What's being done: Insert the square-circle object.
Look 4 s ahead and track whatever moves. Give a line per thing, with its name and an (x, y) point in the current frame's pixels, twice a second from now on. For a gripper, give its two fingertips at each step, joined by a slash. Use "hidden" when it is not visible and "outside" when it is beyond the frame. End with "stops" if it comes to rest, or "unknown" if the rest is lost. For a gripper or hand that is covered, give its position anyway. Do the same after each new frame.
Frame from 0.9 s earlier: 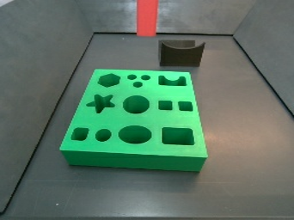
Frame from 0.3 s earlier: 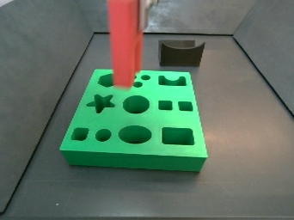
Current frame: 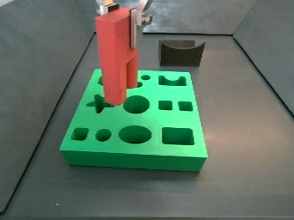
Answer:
red square-circle peg: (118, 54) (94, 70) (70, 92) (72, 95) (74, 97) (78, 104) (82, 114) (89, 127) (96, 134)
green shape-hole board: (136, 118) (136, 118) (136, 118) (136, 118) (136, 118) (135, 119) (134, 120) (137, 123) (142, 123)
gripper: (138, 44)/(112, 39) (110, 70)/(92, 60) (84, 90)/(73, 77) (79, 93)/(77, 78) (73, 95)/(81, 80) (80, 108)/(89, 92) (86, 119)/(94, 103) (87, 136)/(95, 118) (101, 143)/(106, 125)

